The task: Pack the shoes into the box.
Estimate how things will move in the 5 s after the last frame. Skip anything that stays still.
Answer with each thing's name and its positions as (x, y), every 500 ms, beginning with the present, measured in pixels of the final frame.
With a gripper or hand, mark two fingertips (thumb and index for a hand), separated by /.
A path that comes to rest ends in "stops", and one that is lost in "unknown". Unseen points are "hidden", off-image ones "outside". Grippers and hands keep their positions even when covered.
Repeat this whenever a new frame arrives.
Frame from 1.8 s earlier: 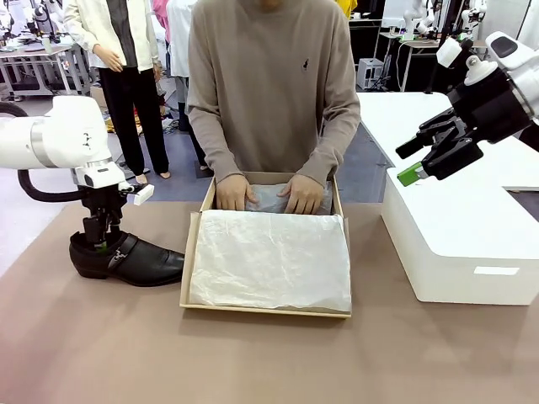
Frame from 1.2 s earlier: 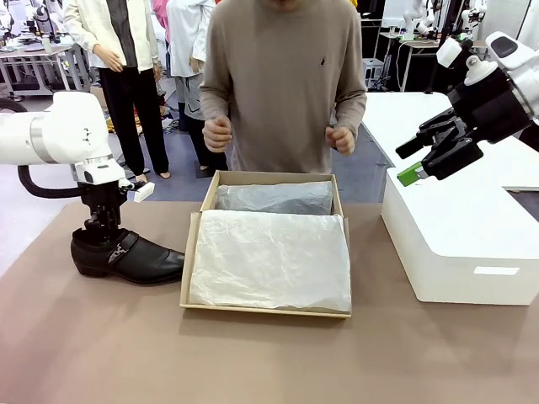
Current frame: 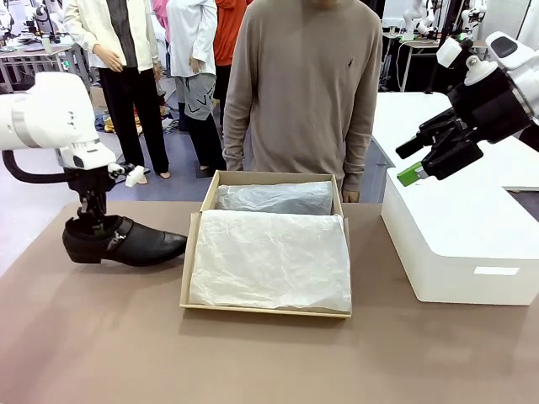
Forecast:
black leather shoe: (122, 242) (112, 213) (111, 206) (121, 197) (133, 185) (145, 175) (155, 174) (160, 173) (188, 165) (212, 163) (218, 163)
robot's left gripper: (100, 237)/(101, 236) (83, 209)/(83, 209) (85, 207)/(85, 206) (86, 209)/(86, 208) (98, 192)/(97, 192) (134, 178)/(132, 178) (140, 178)/(138, 178) (143, 178)/(141, 178) (183, 168)/(182, 169) (221, 168)/(220, 168) (222, 170)/(221, 171)

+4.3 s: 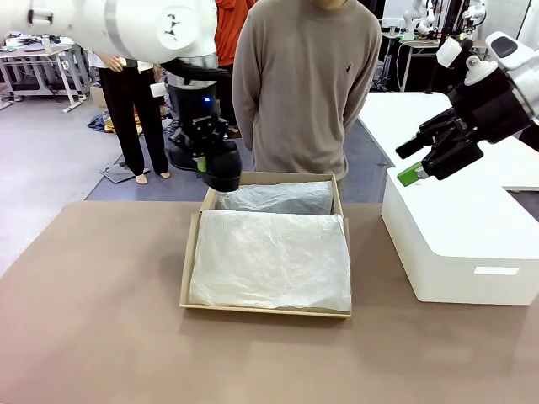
black leather shoe: (209, 163) (216, 163) (222, 162) (250, 162) (267, 166) (268, 169) (274, 177) (282, 181) (282, 186) (281, 193) (281, 198)
robot's left gripper: (206, 170)/(205, 171) (223, 169)/(222, 169) (227, 170)/(226, 171) (268, 169)/(267, 170) (285, 176)/(285, 176) (285, 179)/(284, 179) (294, 187)/(294, 188) (306, 190)/(306, 191) (305, 193)/(305, 194) (304, 201)/(304, 202) (304, 204)/(304, 205)

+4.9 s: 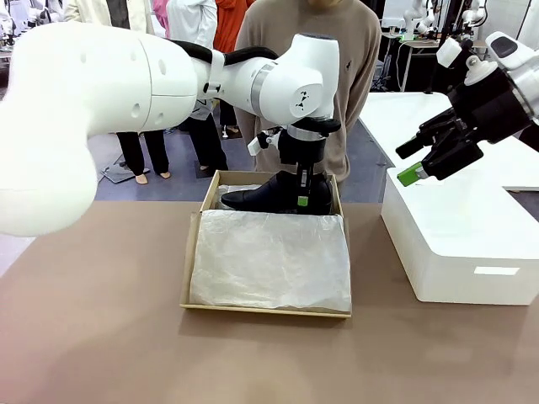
black leather shoe: (281, 196) (281, 205) (281, 213) stops
hand on the right: outside outside outside outside outside outside outside outside outside (300, 151)/(303, 159) (287, 202)/(296, 212)
robot's left gripper: (304, 204)/(304, 205) (305, 204)/(304, 207) (306, 183)/(304, 197) (298, 158)/(295, 178) (304, 162)/(301, 182) (304, 161)/(301, 182) (304, 161)/(298, 181) (271, 141)/(245, 154) (229, 140)/(187, 144) (225, 143)/(182, 146) (226, 144)/(183, 147)

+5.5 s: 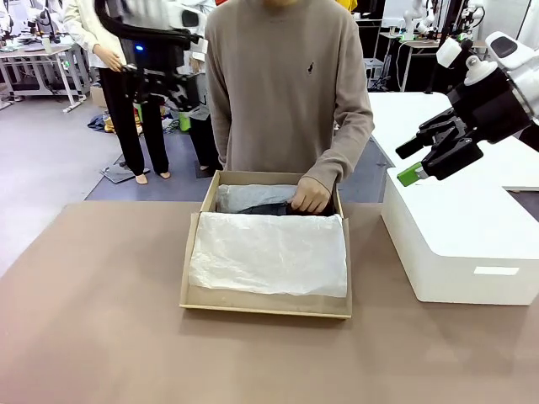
white tissue paper sheet: (269, 252) (270, 252) (270, 252) (271, 251) (271, 250) (271, 241) (271, 221) (271, 201) stops
hand on the left: outside outside outside outside outside outside outside (249, 161)/(244, 170) (253, 171)/(242, 180) (257, 183)/(239, 192) (248, 152)/(240, 160)
hand on the right: (289, 203)/(294, 210) (286, 209)/(292, 217) (283, 215)/(290, 224) (281, 231)/(291, 246) (280, 252)/(295, 278) (280, 252)/(296, 280) (281, 220)/(292, 239) (282, 189)/(289, 197) (280, 174)/(290, 188) (278, 164)/(291, 188) (314, 136)/(324, 148)
robot's left gripper: (188, 131)/(151, 124) (149, 137)/(135, 128) (138, 148)/(140, 141) (142, 145)/(142, 144) (143, 149)/(143, 149) (128, 161)/(128, 161) (124, 160)/(124, 160) (125, 161)/(125, 161) (126, 158)/(126, 158) (127, 161)/(127, 161) (132, 173)/(132, 173)

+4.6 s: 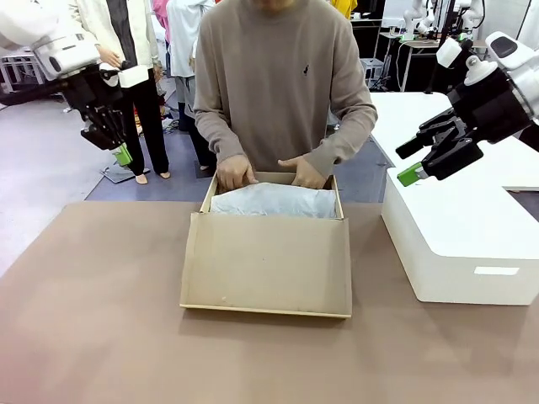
hand on the left: (257, 183)/(240, 189) (246, 145)/(240, 153) outside outside outside outside outside outside outside outside outside
hand on the right: (279, 162)/(292, 187) (323, 130)/(332, 138) (347, 199)/(351, 202) (348, 201)/(352, 205) outside outside outside outside outside outside outside
robot's left gripper: (128, 164)/(128, 164) (134, 174)/(134, 174) (134, 174)/(134, 174) (134, 174)/(134, 174) (145, 190)/(145, 190) (152, 215)/(152, 215) (154, 218)/(154, 218) (157, 217)/(157, 217) (169, 223)/(169, 223) (174, 229)/(174, 229) (180, 234)/(180, 234)

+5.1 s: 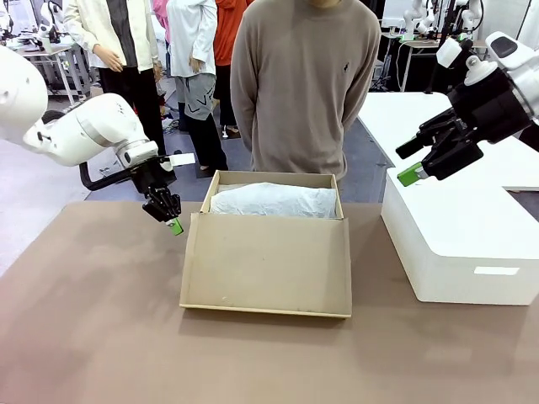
cardboard shoebox with hinged lid: (269, 245) (269, 245) (269, 245) (269, 245) (269, 245) (269, 244) (269, 242) (269, 228) (273, 214) (275, 189) (273, 200)
robot's left gripper: (181, 235)/(181, 235) (187, 241)/(187, 241) (194, 247)/(194, 247) (197, 254)/(197, 254) (198, 256)/(198, 256) (200, 257)/(200, 257) (201, 256)/(201, 256) (201, 244)/(201, 244) (206, 225)/(206, 225) (207, 209)/(207, 209) (213, 190)/(213, 190)

